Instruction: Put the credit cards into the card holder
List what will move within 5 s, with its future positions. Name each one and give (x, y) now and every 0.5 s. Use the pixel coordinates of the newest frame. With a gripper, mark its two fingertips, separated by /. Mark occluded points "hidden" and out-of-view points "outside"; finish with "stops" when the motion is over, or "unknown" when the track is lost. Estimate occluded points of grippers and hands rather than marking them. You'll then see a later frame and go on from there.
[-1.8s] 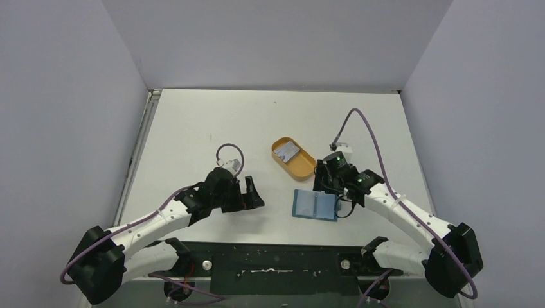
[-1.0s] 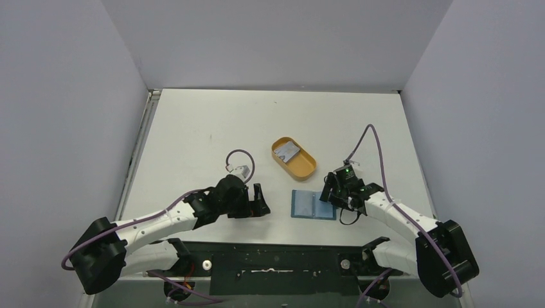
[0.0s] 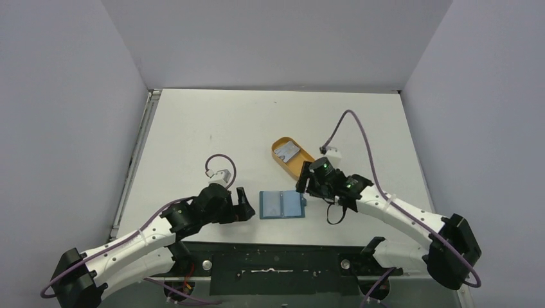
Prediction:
robot's left gripper: (234, 214)/(255, 212) (229, 212)/(250, 208) (228, 212)/(249, 208) (229, 213)/(249, 208) (229, 213)/(250, 208) (229, 213)/(250, 208) (230, 213)/(250, 208) (231, 212)/(251, 208) (230, 213)/(251, 208) (230, 212)/(250, 207) (221, 200)/(242, 195)
robot's right gripper: (298, 185)/(314, 189) (290, 159)/(304, 166) (289, 147)/(301, 157) (287, 152)/(297, 160) (289, 154)/(293, 158) (289, 156)/(294, 160) (291, 157)/(293, 158) (293, 158)/(294, 159) (295, 156)/(295, 156) (292, 152)/(292, 152) (310, 137)/(310, 137)

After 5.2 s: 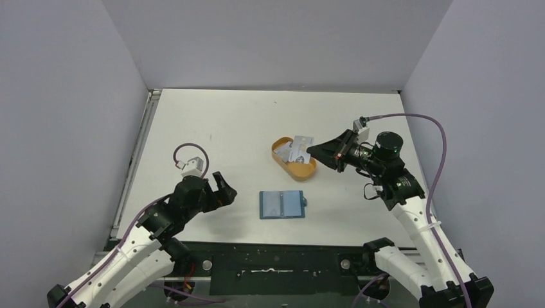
silver credit card: (301, 149) (303, 189) (297, 210) (288, 205) (284, 203) (282, 203) (280, 204) (275, 204) (271, 204) stops
robot's left gripper: (215, 198)/(236, 192) (227, 203)/(245, 200) (248, 206)/(263, 205) (246, 206)/(259, 203) (247, 211)/(258, 208) (253, 209)/(261, 208) (257, 209)/(263, 208) stops
robot's right gripper: (308, 150)/(308, 150) (311, 183)/(311, 183) (297, 207)/(297, 207) (289, 202)/(289, 202) (286, 200)/(286, 200) (285, 202)/(285, 202) (285, 204)/(285, 204) (281, 204)/(281, 204) (275, 205)/(275, 205) (270, 204)/(276, 205) (266, 204)/(274, 206)

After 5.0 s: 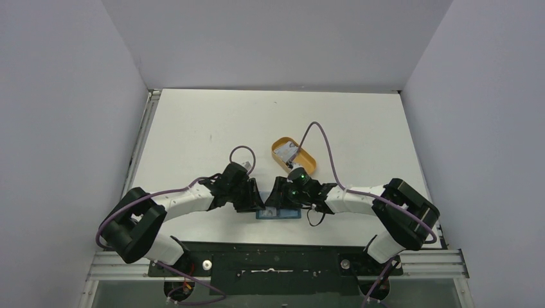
silver credit card: (287, 151) (287, 151) (287, 151) (287, 151) (287, 151) (287, 151) (287, 151) (287, 151) (288, 152) (289, 154) (295, 161)
robot's left gripper: (258, 209)/(265, 208) (256, 210)/(263, 208) (249, 209)/(257, 207) (237, 198)/(254, 193) (235, 204)/(250, 200) (233, 207)/(248, 203) stops
robot's right gripper: (266, 204)/(274, 206) (263, 205)/(272, 206) (268, 200)/(282, 201) (298, 201)/(311, 200) (303, 163)/(316, 170) (287, 147)/(299, 158) (285, 153)/(295, 161) (287, 155)/(292, 160) (289, 158)/(293, 161) (292, 162)/(293, 163) (291, 155)/(295, 158)

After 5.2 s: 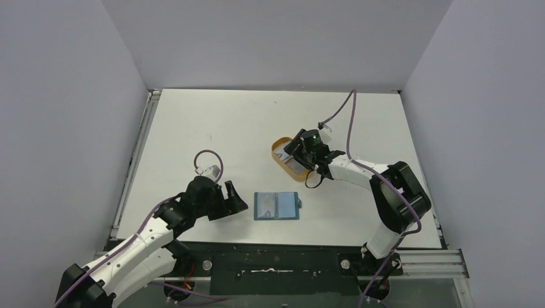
silver credit card: (287, 151) (287, 151) (287, 151) (287, 151) (288, 152) (289, 152) (289, 151) (295, 144) (304, 159) (314, 194) (308, 209)
robot's left gripper: (232, 211)/(247, 206) (232, 212)/(247, 207) (232, 212)/(247, 207) (232, 212)/(247, 207) (232, 212)/(247, 207) (232, 212)/(247, 207) (232, 212)/(247, 207) (228, 208)/(244, 203) (228, 204)/(243, 200) (244, 210)/(261, 211) (268, 197)/(285, 198)
robot's right gripper: (286, 148)/(296, 156) (286, 149)/(296, 158) (288, 151)/(293, 156) (290, 153)/(293, 156) (292, 154)/(293, 155) (291, 151)/(292, 151) (289, 148)/(289, 148) (304, 132)/(305, 132) (311, 148)/(311, 148) (316, 196)/(316, 196) (305, 211)/(305, 211)

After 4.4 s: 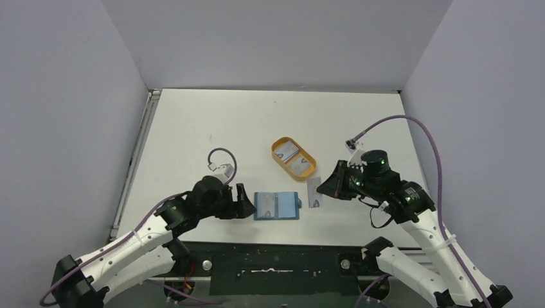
silver credit card: (315, 192) (309, 207) (305, 217) (305, 219) (303, 220) (301, 219) (300, 218) (301, 218) (303, 219) (302, 215) (299, 208)
robot's left gripper: (240, 210)/(256, 209) (266, 198)/(283, 199) (272, 194)/(290, 197) (269, 200)/(285, 203) (271, 199)/(280, 201) (272, 199)/(282, 201) (267, 198)/(285, 203) (267, 196)/(288, 202) (270, 197)/(281, 200) stops
robot's right gripper: (317, 189)/(317, 189) (306, 211)/(306, 211) (308, 213)/(308, 213) (308, 216)/(308, 216) (306, 215)/(306, 215) (303, 215)/(303, 215) (301, 214)/(301, 214) (303, 213)/(303, 213) (305, 215)/(305, 215) (302, 211)/(302, 211) (302, 201)/(302, 201)

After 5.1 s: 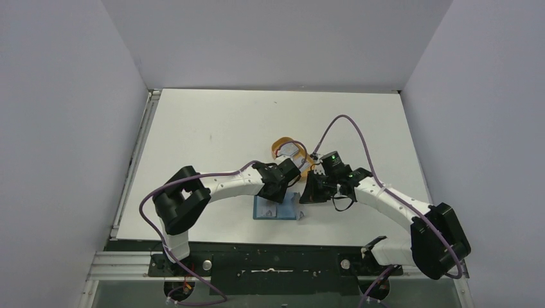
silver credit card: (299, 207) (300, 206) (301, 206) (297, 208) (291, 210) (286, 211) (279, 212) (275, 211) (282, 200) (279, 203) (275, 205)
robot's left gripper: (272, 197)/(278, 199) (273, 197)/(278, 199) (276, 198)/(278, 198) (277, 198)/(278, 198) (272, 197)/(284, 201) (264, 195)/(283, 200) (252, 197)/(273, 198) (248, 199)/(268, 198) (234, 207)/(250, 203) (240, 209)/(253, 206) (244, 208)/(256, 205)
robot's right gripper: (301, 202)/(301, 202) (299, 203)/(299, 203) (303, 200)/(303, 200) (300, 204)/(300, 204) (293, 205)/(293, 205) (287, 205)/(287, 205) (281, 205)/(281, 205) (275, 207)/(275, 207) (284, 194)/(284, 194) (281, 199)/(281, 199) (278, 201)/(278, 201)

